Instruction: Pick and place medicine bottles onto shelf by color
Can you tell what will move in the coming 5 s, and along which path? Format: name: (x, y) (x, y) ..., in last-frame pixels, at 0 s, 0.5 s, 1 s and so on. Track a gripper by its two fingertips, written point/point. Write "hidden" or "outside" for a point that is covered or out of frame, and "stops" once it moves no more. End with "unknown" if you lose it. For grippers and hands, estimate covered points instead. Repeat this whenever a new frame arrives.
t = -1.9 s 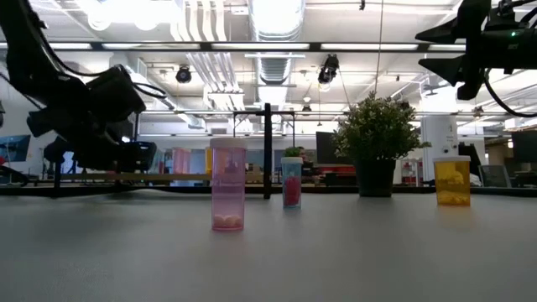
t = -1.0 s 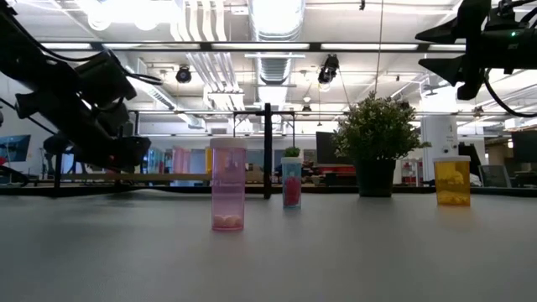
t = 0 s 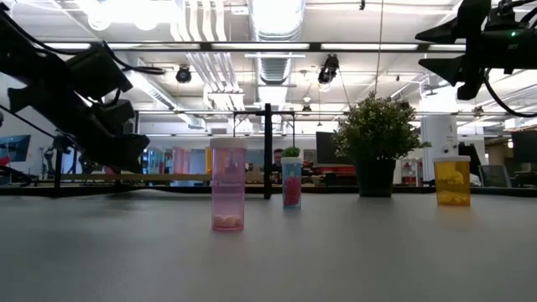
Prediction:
robot's left gripper: (124, 172)/(135, 175) (131, 170)/(141, 173) (135, 170)/(143, 173) (136, 175)/(138, 182) (137, 180)/(133, 189) (143, 172)/(139, 180) (168, 102)/(165, 100) (181, 26)/(181, 21) outside outside outside

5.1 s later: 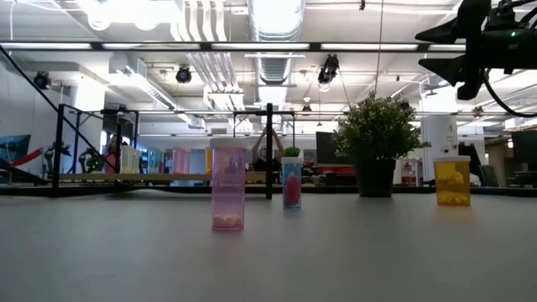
robot's left gripper: outside outside outside outside outside outside outside (19, 194)/(16, 190) outside outside (29, 206)/(33, 206)

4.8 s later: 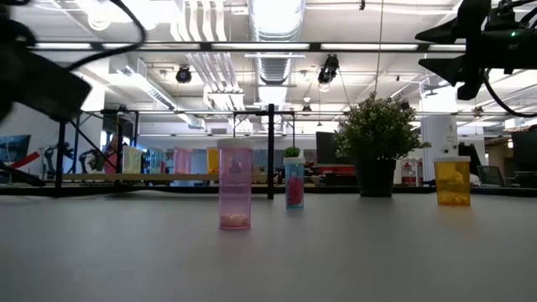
pale green pill bottle: hidden (130, 194) (134, 195) (138, 196) (144, 196) (147, 196) (147, 196) (146, 196) (144, 196) (140, 196) (136, 196)
robot's left gripper: outside (129, 198)/(135, 198) (134, 203)/(142, 203) (137, 196)/(155, 193) (169, 167)/(165, 160) (194, 155)/(162, 160) (180, 159)/(148, 166) (159, 176)/(137, 181) (150, 198)/(130, 198) (156, 203)/(126, 203) (151, 202)/(119, 202)

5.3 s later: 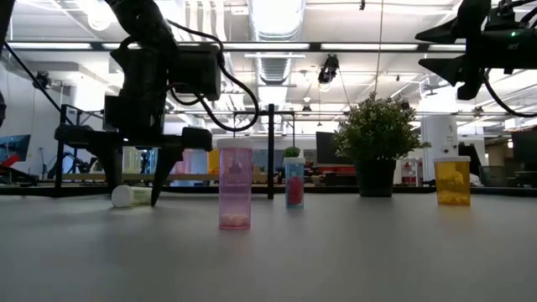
pale green pill bottle: (133, 196) (163, 182) (192, 168) (222, 154) (196, 115) (166, 122) (144, 137) (126, 148) (114, 155) stops
robot's left gripper: (149, 203)/(117, 203) (153, 202)/(139, 203) (191, 191)/(179, 193) (234, 148)/(231, 147) (198, 112)/(201, 112) (165, 121)/(171, 121) (145, 136)/(152, 136) (125, 138)/(133, 138) (114, 146)/(122, 146) (111, 150)/(119, 150) (111, 153)/(118, 153)

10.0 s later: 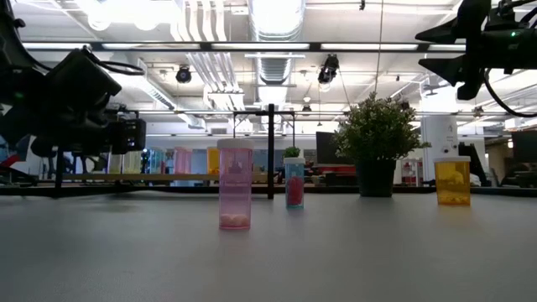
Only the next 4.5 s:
robot's left gripper: (114, 146)/(128, 145) (111, 143)/(129, 142) (113, 133)/(132, 132) (123, 104)/(141, 103) (180, 75)/(193, 70) (224, 55)/(232, 47) (283, 71)/(296, 62) (287, 139)/(305, 139) (286, 163)/(307, 160) (290, 164)/(304, 163)

